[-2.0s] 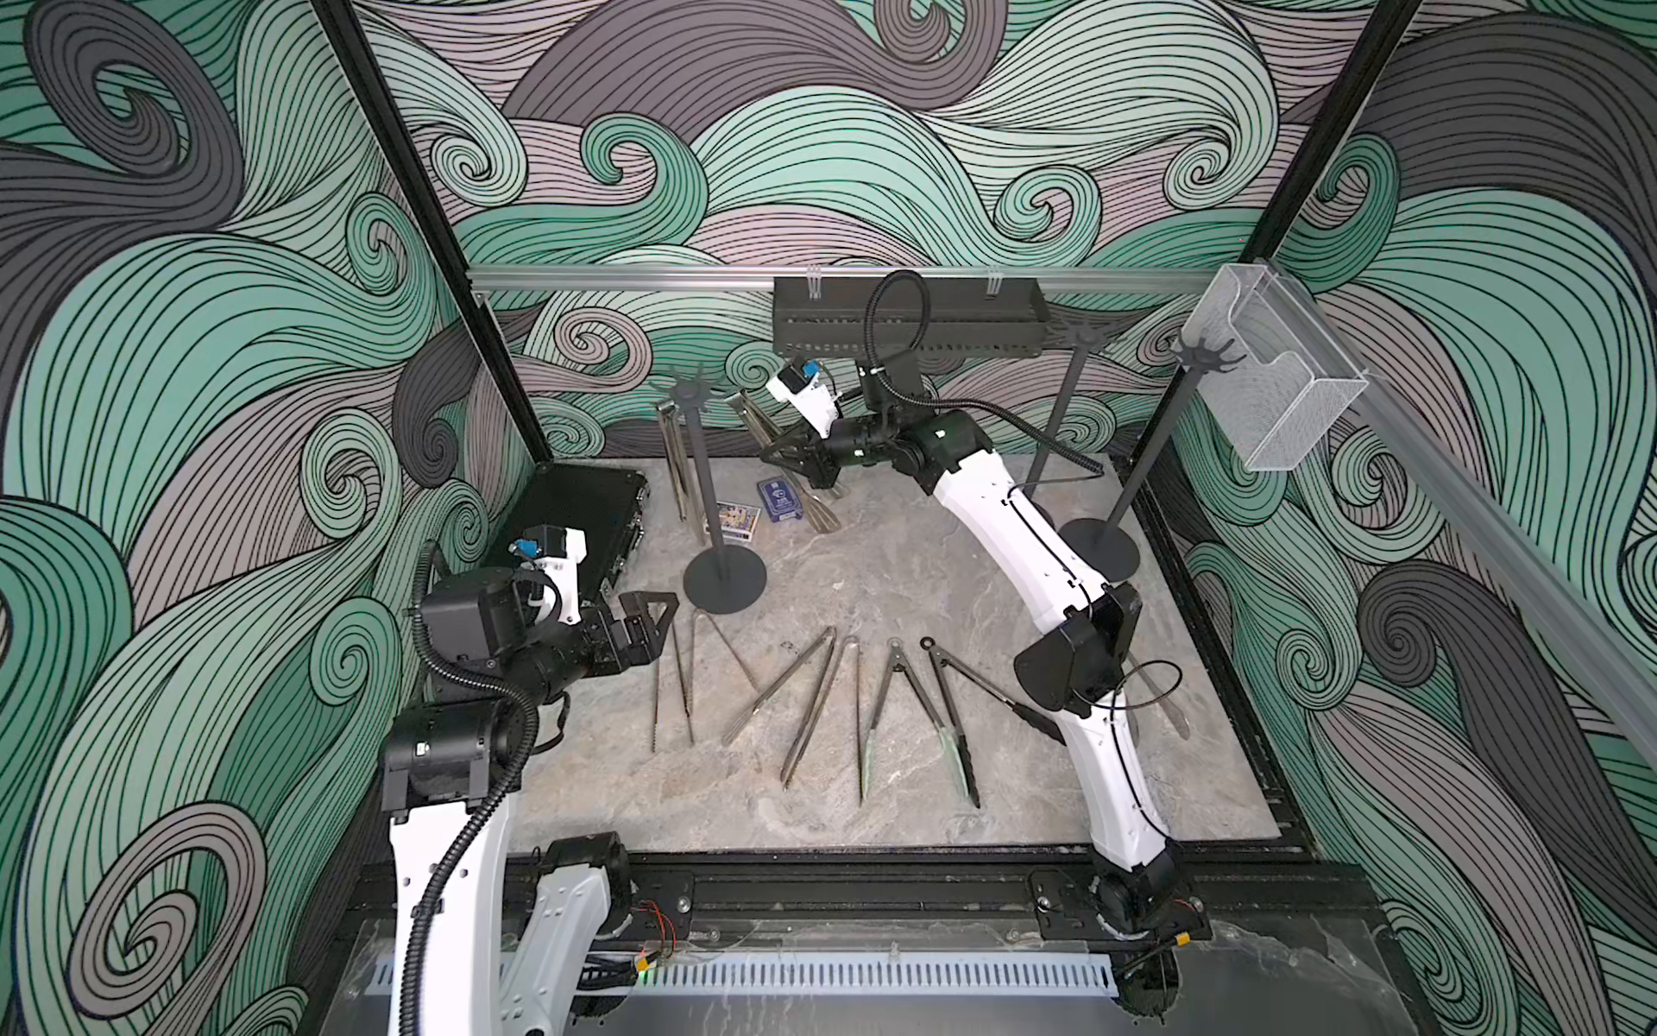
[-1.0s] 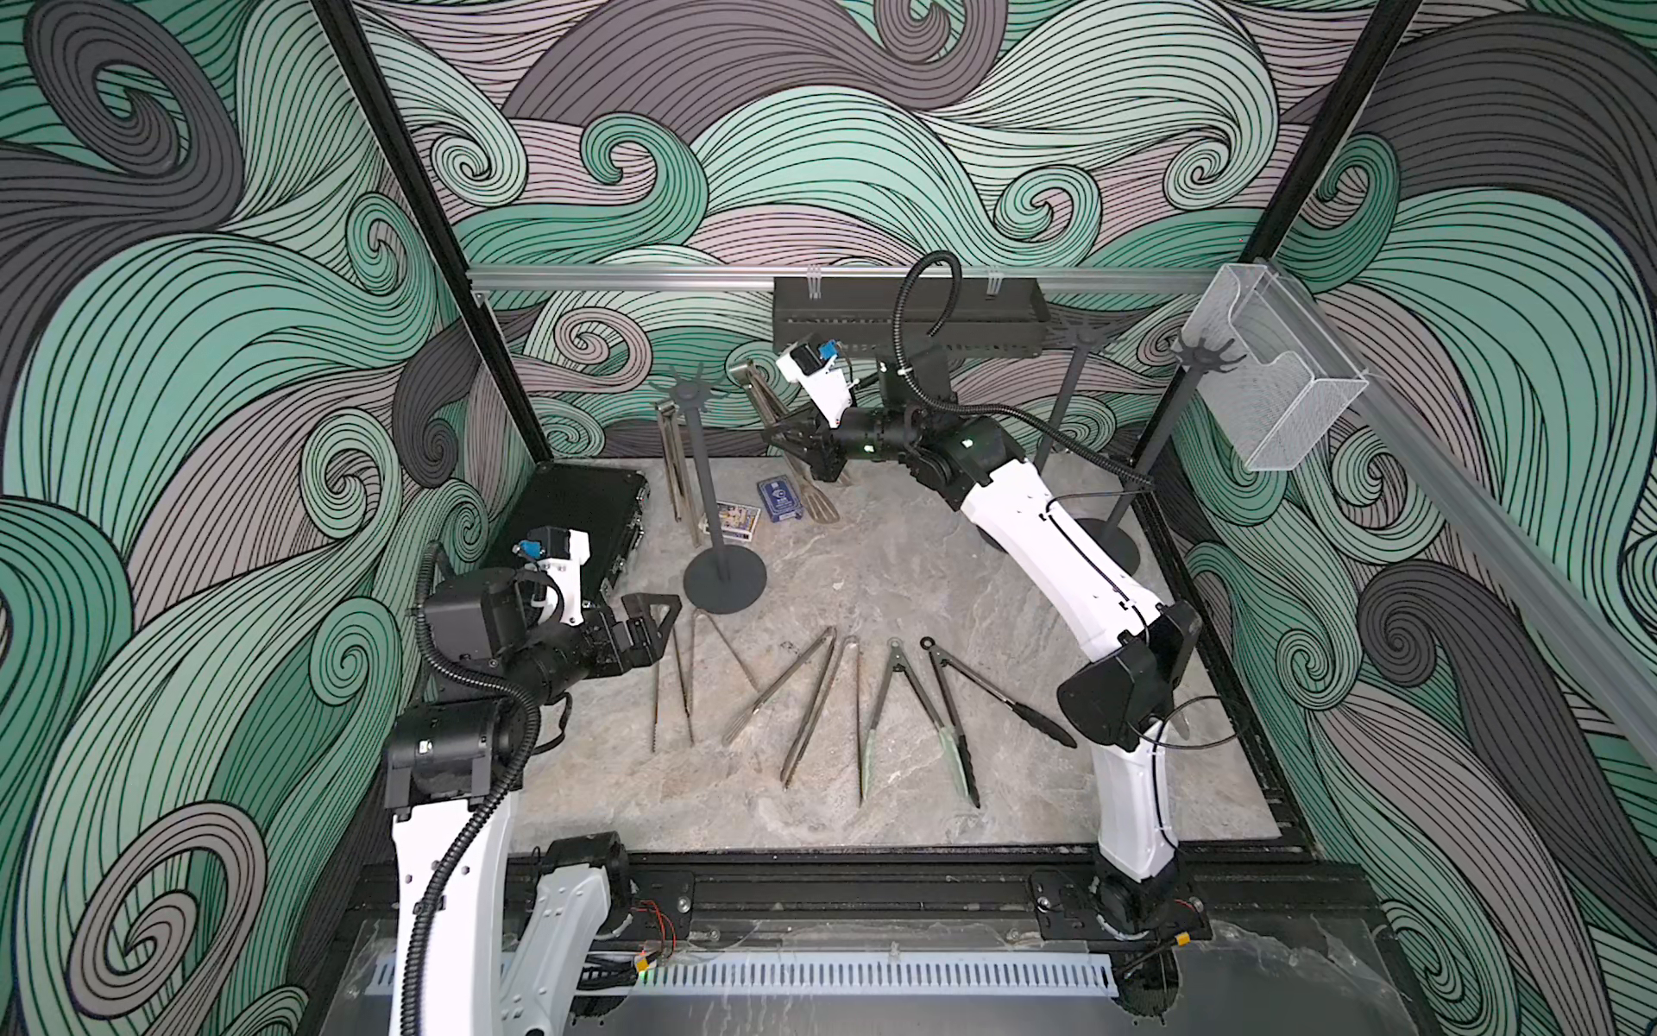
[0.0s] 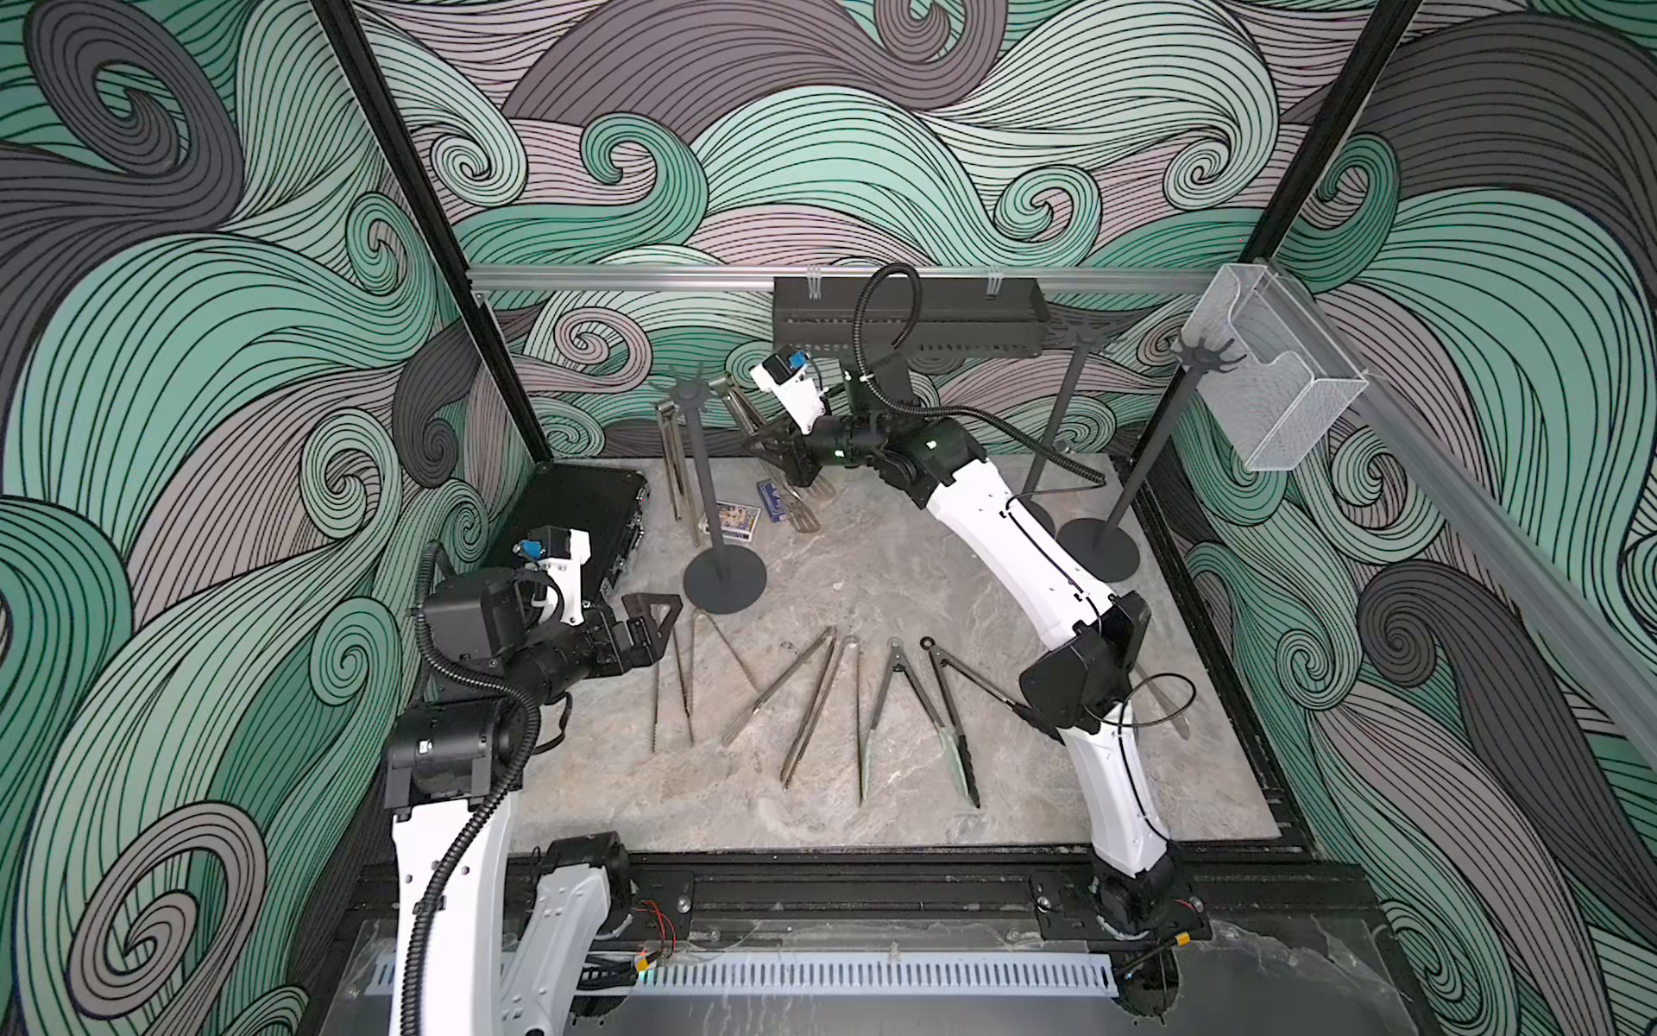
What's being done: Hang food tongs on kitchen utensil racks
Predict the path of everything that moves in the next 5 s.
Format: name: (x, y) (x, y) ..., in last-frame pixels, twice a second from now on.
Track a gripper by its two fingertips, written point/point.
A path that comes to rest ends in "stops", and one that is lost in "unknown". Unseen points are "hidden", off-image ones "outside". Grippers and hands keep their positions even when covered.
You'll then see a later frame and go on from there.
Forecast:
robot's left gripper: (616, 610)/(679, 601) (616, 612)/(679, 602) (616, 612)/(679, 602) (616, 610)/(679, 601) (618, 610)/(680, 601) (618, 611)/(680, 602) (625, 654)/(669, 629) (629, 699)/(664, 676) (636, 694)/(669, 679) (639, 687)/(658, 680) (642, 689)/(645, 688)
robot's right gripper: (746, 443)/(748, 440) (742, 452)/(744, 450) (738, 455)/(740, 452) (739, 458)/(742, 454) (744, 477)/(751, 471) (742, 496)/(762, 477) (830, 537)/(860, 511) (906, 604)/(936, 581) stops

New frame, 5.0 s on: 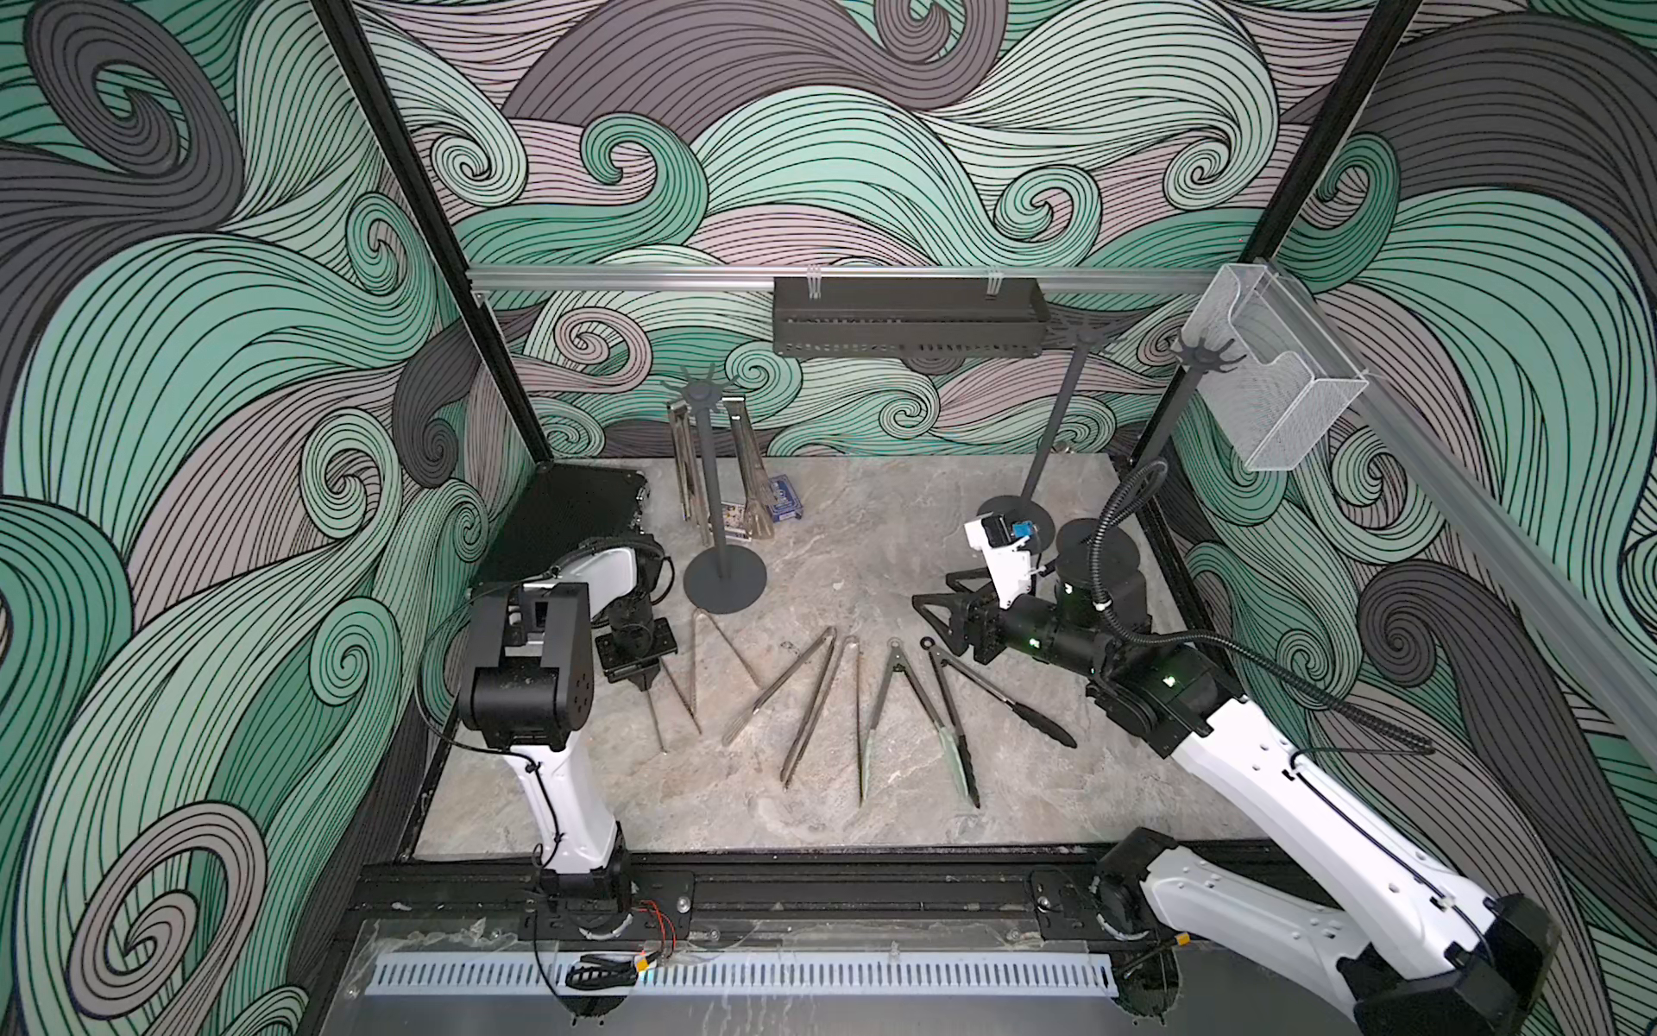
slim steel tongs: (660, 673) (639, 662) (656, 621) (693, 565) (712, 523) (695, 495) stops
robot's left gripper: (642, 689)/(645, 688) (624, 681)/(627, 680) (617, 612)/(621, 611) (702, 551)/(705, 552) (697, 514)/(700, 514) (674, 501)/(678, 501) (684, 511)/(687, 511) (679, 511)/(682, 511) (675, 508)/(678, 508) (682, 511)/(685, 511) (685, 517)/(688, 517)
robot's right gripper: (913, 600)/(944, 580) (919, 598)/(951, 578) (947, 576)/(980, 561) (952, 563)/(985, 552) stops

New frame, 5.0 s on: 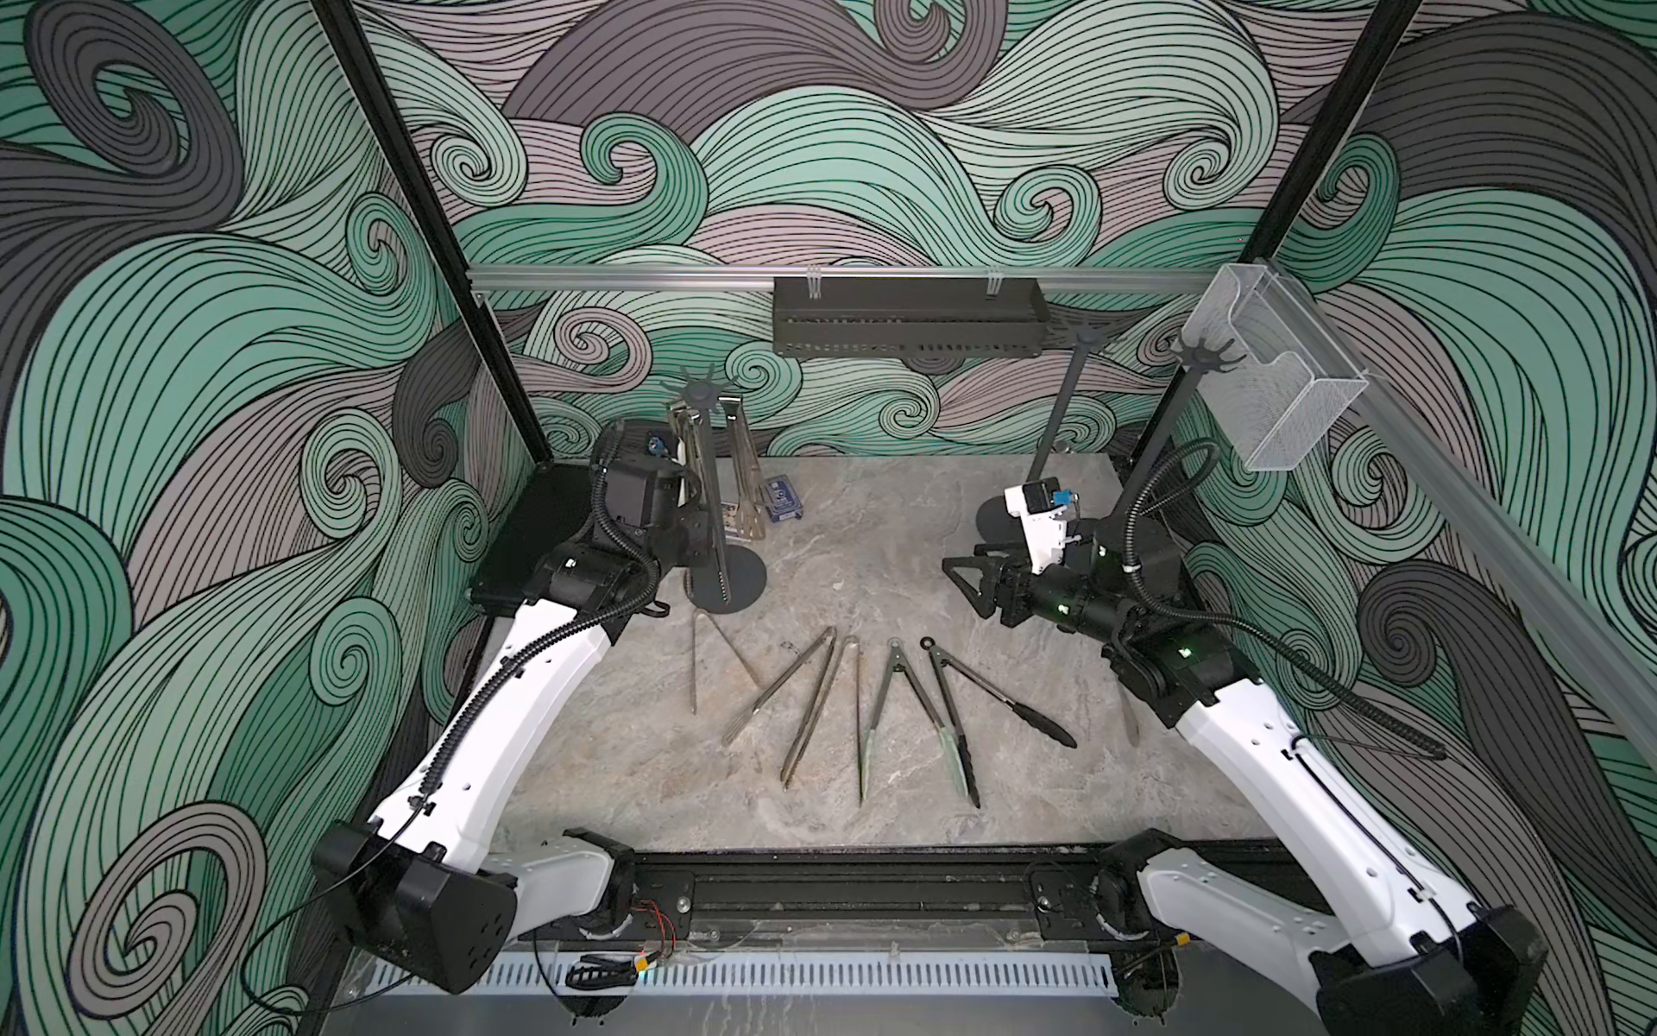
dark grey utensil rack stand: (1046, 440) (1046, 440) (1046, 440) (1046, 440) (1046, 440) (1046, 440) (1046, 440) (1045, 440) (1042, 441) (1034, 445) (956, 462)
robot's left gripper: (685, 517)/(688, 517) (688, 514)/(691, 514) (690, 511)/(693, 511) (685, 512)/(698, 513) (674, 514)/(705, 516) (646, 537)/(703, 542) (636, 568)/(695, 572) (634, 578)/(698, 588) (639, 570)/(703, 582) (640, 570)/(703, 582) (645, 582)/(706, 590)
robot's right gripper: (944, 563)/(973, 550) (944, 563)/(974, 550) (945, 562)/(975, 550) (946, 563)/(976, 550) (946, 562)/(977, 550) (982, 529)/(1029, 527) (1009, 481)/(1060, 482) (1010, 445)/(1058, 445) (1024, 435)/(1044, 434) (1024, 438)/(1035, 437) (952, 471)/(963, 467)

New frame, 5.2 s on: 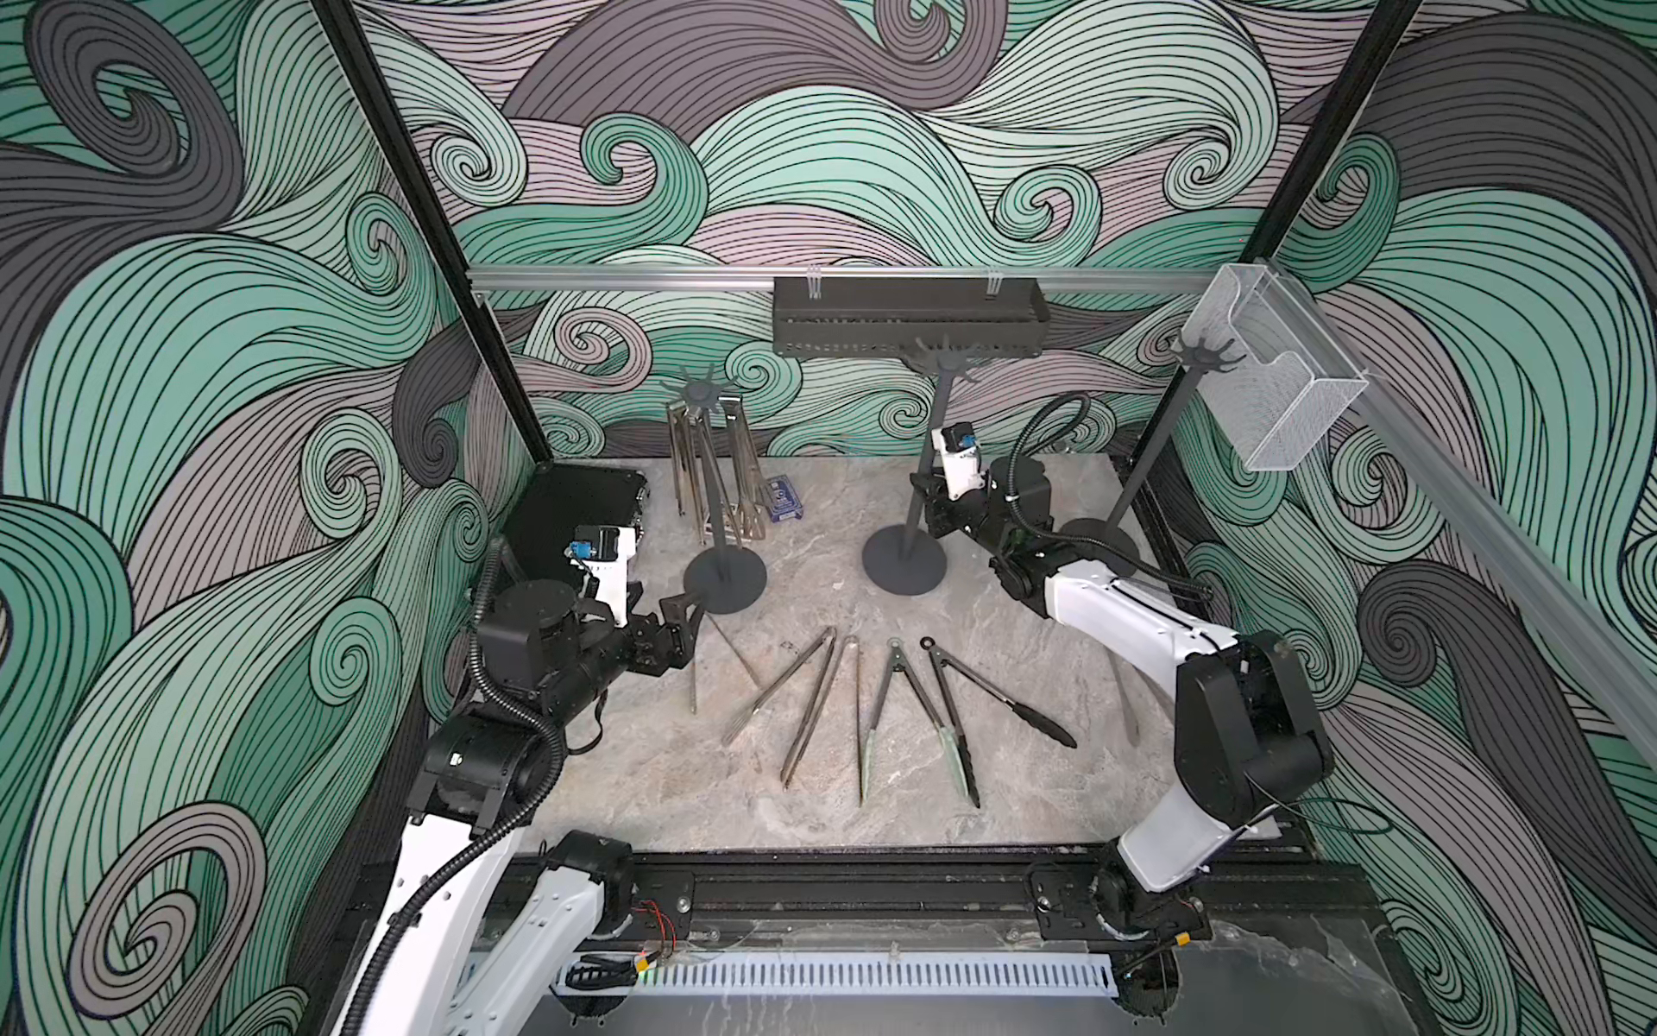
dark grey utensil rack stand: (924, 469) (890, 480) (873, 480) (857, 478) stops
robot's left gripper: (645, 585)/(705, 593) (644, 586)/(704, 593) (643, 586)/(703, 593) (643, 589)/(703, 596) (645, 589)/(705, 595) (646, 601)/(703, 605) (650, 645)/(700, 637) (663, 667)/(707, 652) (676, 702)/(706, 690) (683, 693)/(705, 685) (692, 688)/(694, 688)
robot's right gripper: (916, 474)/(926, 469) (877, 487)/(887, 483) (865, 487)/(874, 482) (847, 481)/(856, 476) (837, 484)/(848, 478) (825, 473)/(867, 450) (875, 496)/(926, 472) (959, 615)/(1016, 607) (973, 651)/(1030, 644) stops

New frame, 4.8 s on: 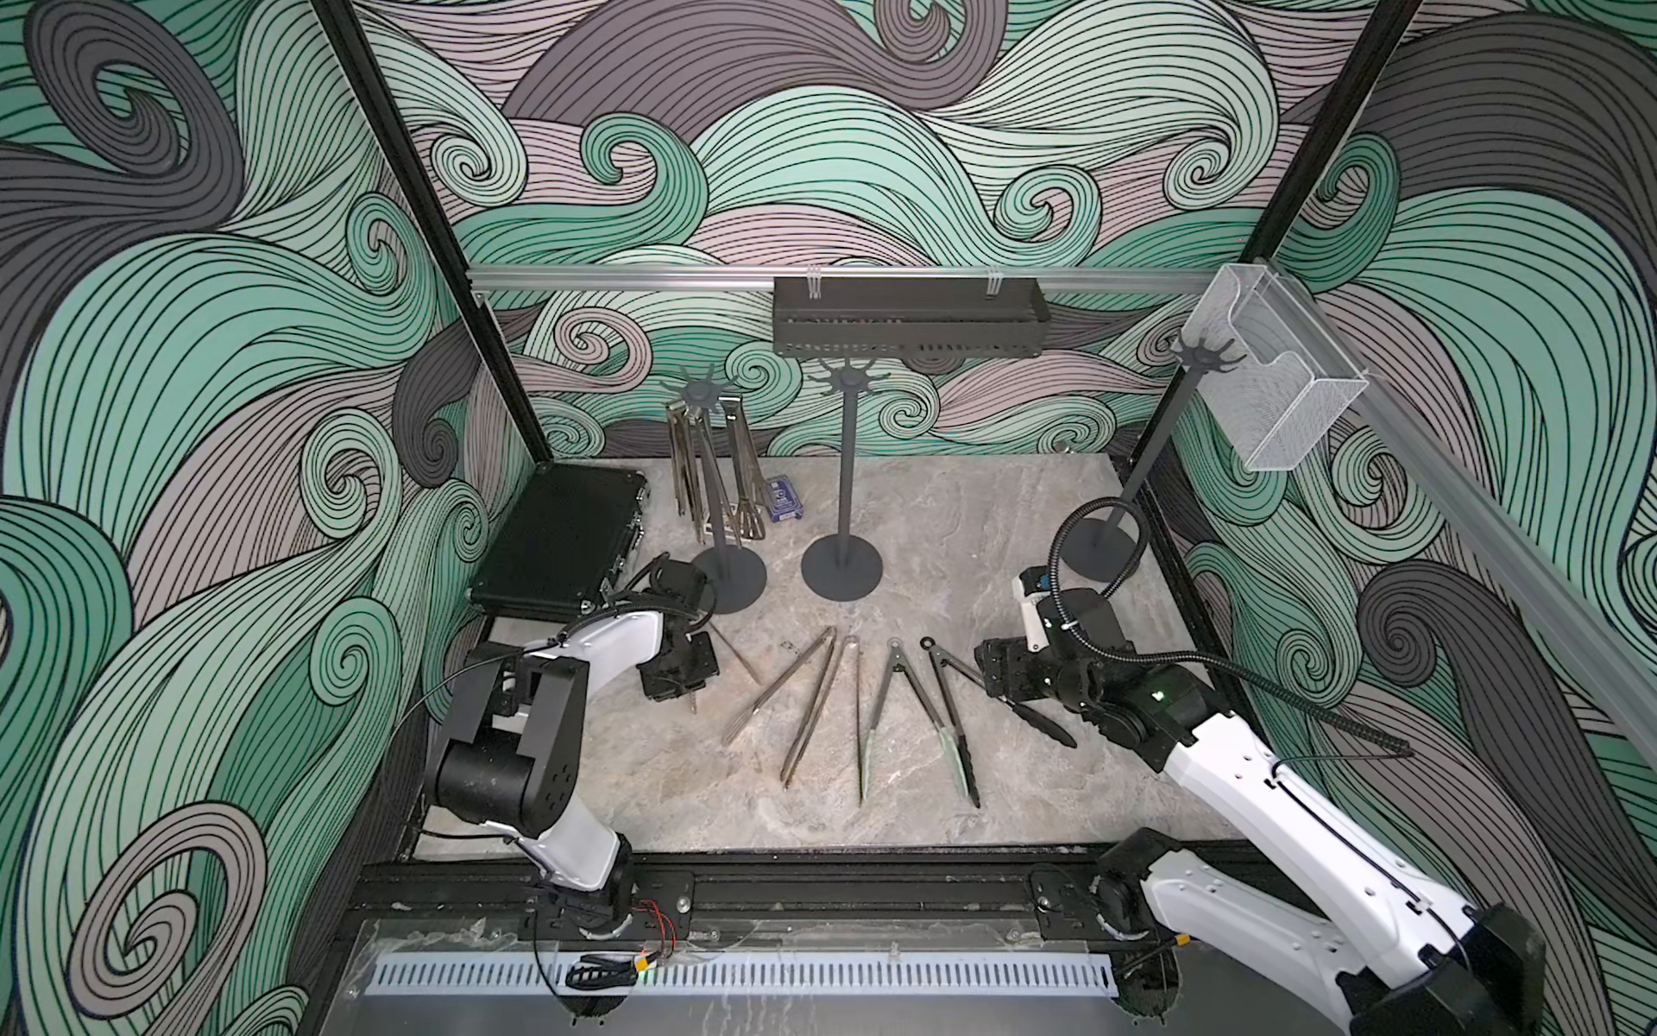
wide-opening thin steel tongs: (715, 660) (711, 667) (696, 638) (772, 571) (818, 477) (821, 456) (823, 439) (824, 436) (825, 441) stops
robot's left gripper: (690, 688)/(697, 685) (690, 703)/(693, 702) (670, 667)/(672, 667) (745, 602)/(748, 603) (788, 481)/(791, 483) (794, 454)/(797, 456) (799, 451)/(801, 453) (792, 451)/(794, 452) (796, 456)/(798, 457) (799, 467)/(802, 468) (801, 471)/(806, 474)
robot's right gripper: (977, 653)/(1034, 646) (982, 652)/(1038, 645) (979, 645)/(1035, 639) (977, 608)/(1030, 603) (982, 591)/(1034, 586) stops

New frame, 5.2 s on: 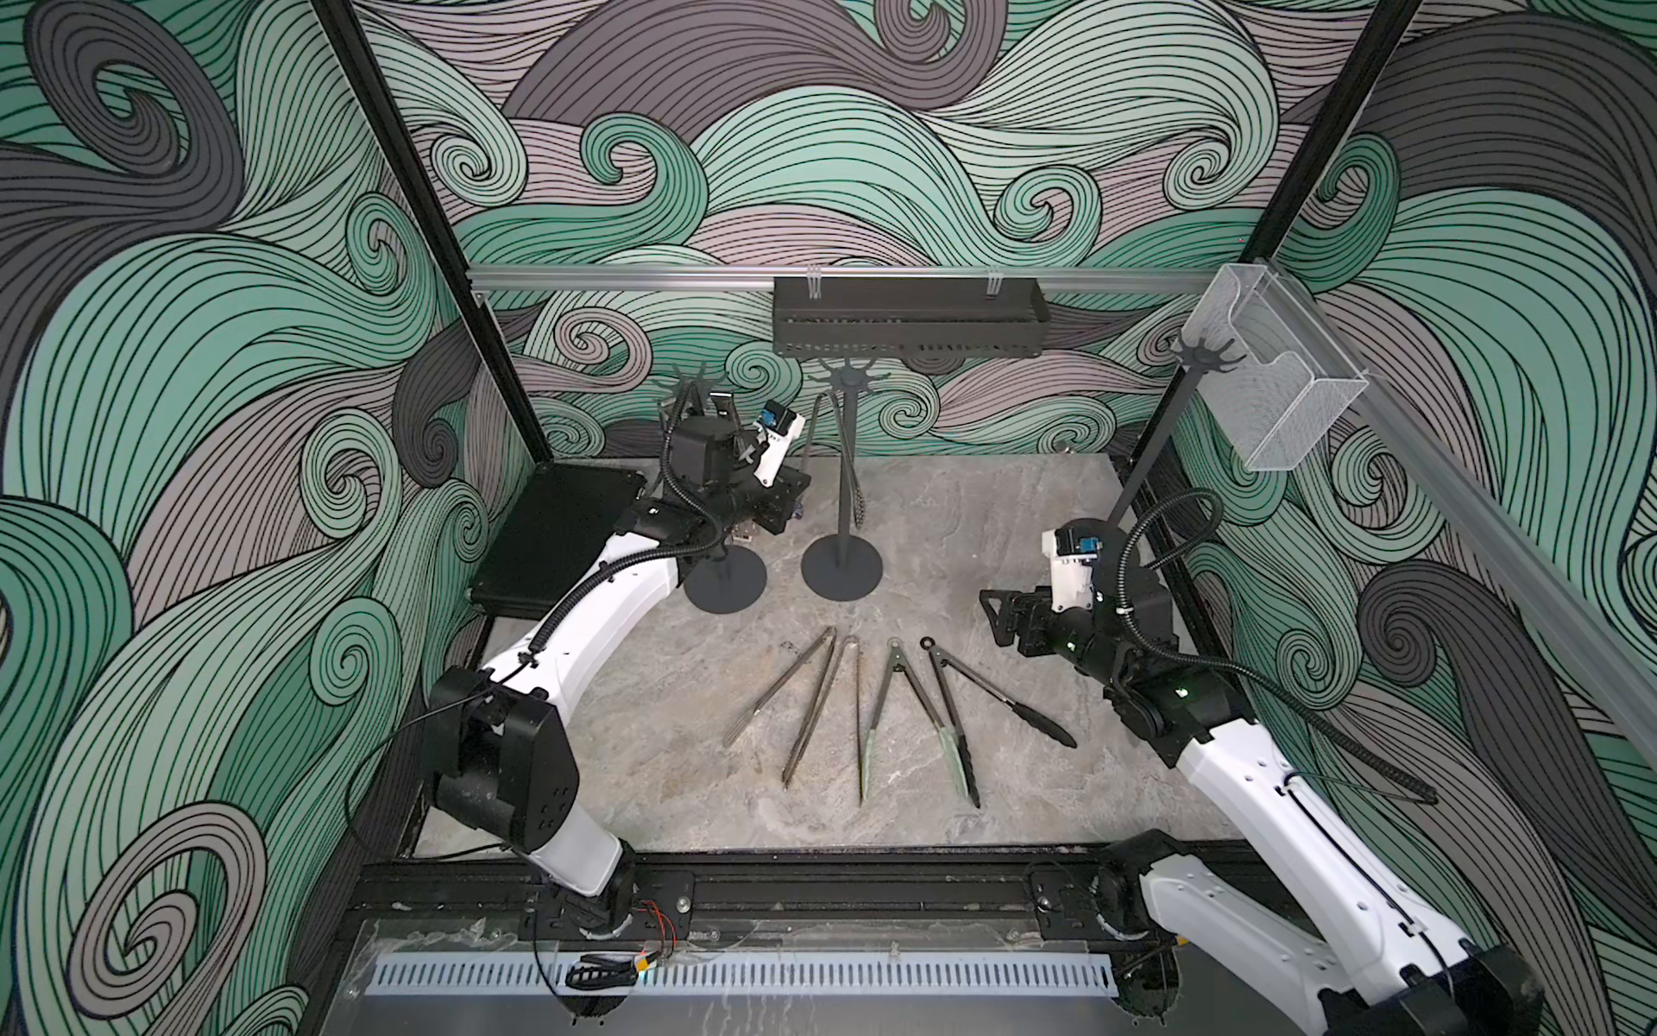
black-tipped tongs: (981, 712) (981, 712) (981, 712) (981, 712) (981, 712) (981, 712) (981, 712) (979, 711) (974, 694) (970, 610) (961, 541)
green-tipped tongs: (906, 723) (906, 723) (906, 723) (906, 723) (906, 723) (906, 723) (906, 723) (895, 720) (867, 711) stops
robot's left gripper: (799, 474)/(807, 479) (796, 474)/(814, 485) (803, 483)/(830, 501) (783, 504)/(814, 522) (770, 553)/(803, 570) (762, 566)/(796, 583) (762, 566)/(796, 583) (761, 566)/(796, 583) (762, 571)/(796, 588) (750, 587)/(785, 602) (743, 610)/(779, 624)
robot's right gripper: (982, 595)/(1033, 591) (981, 595)/(1032, 591) (982, 596)/(1033, 592) (988, 622)/(1042, 625) (996, 681)/(1051, 684) (972, 684)/(1022, 677) (965, 687)/(997, 681) (976, 686)/(988, 683) (988, 686)/(994, 685) (987, 576)/(993, 574) (949, 476)/(953, 471)

